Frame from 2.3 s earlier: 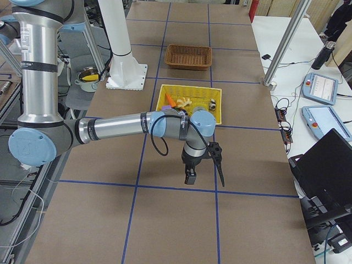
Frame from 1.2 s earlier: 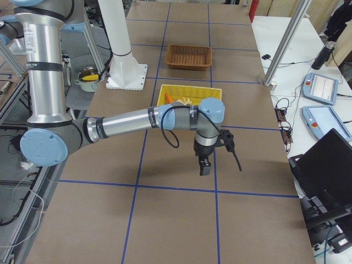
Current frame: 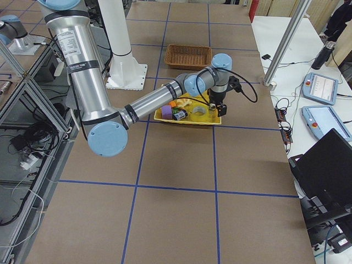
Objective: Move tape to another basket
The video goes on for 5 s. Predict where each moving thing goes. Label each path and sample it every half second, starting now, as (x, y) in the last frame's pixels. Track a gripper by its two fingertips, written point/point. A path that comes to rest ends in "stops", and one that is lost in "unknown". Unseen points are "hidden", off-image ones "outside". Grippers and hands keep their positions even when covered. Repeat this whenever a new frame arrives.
yellow tape roll: (199, 113) (199, 113) (199, 113) (198, 112) (197, 111) (197, 110) (198, 99) (202, 78) (206, 57) (194, 40) (186, 33)
right gripper: (221, 116)/(215, 111) (217, 116)/(210, 111) (213, 117)/(205, 111) (210, 116)/(202, 111) (208, 115)/(201, 110) (206, 113)/(201, 109) (206, 102)/(202, 97) (206, 81)/(205, 76) (207, 60)/(208, 54) (193, 42)/(193, 45) (185, 34)/(185, 40)

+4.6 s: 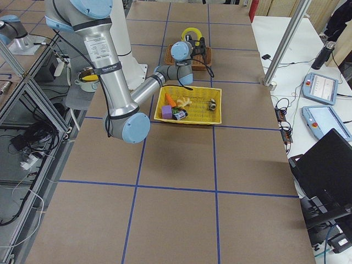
yellow tape roll: (191, 37) (185, 31) (178, 26) (174, 26) (172, 26) (171, 25) (172, 25) (180, 28) (187, 32) (188, 38) (189, 44)
right gripper: (189, 37)/(189, 43) (183, 33)/(183, 39) (177, 29)/(177, 35) (173, 29)/(173, 35) (171, 28)/(171, 35) (170, 25)/(170, 36) (175, 27)/(174, 39) (196, 41)/(193, 51) (216, 58)/(210, 64) (228, 82)/(220, 81) (240, 106)/(230, 98)
left gripper: outside outside (181, 10)/(181, 15) (176, 12)/(176, 18) (173, 13)/(173, 20) (173, 14)/(173, 19) (174, 15)/(174, 19) (182, 20)/(181, 20) (189, 25)/(187, 23) (188, 35)/(188, 32) (188, 45)/(188, 41)

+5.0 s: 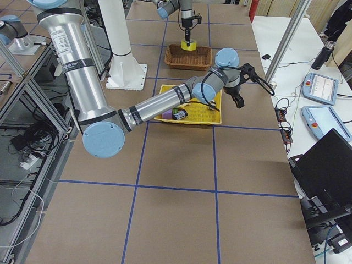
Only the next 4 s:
yellow tape roll: (189, 45) (187, 50) (185, 56) stops
right gripper: (241, 108)/(231, 100) (235, 119)/(223, 109) (229, 131)/(216, 118) (213, 153)/(202, 137) (209, 160)/(201, 143) (205, 169)/(201, 156) (202, 176)/(200, 167) stops
left gripper: (188, 46)/(188, 42) (190, 40)/(189, 36) (191, 34)/(190, 30) (194, 15)/(193, 11) outside outside outside outside outside

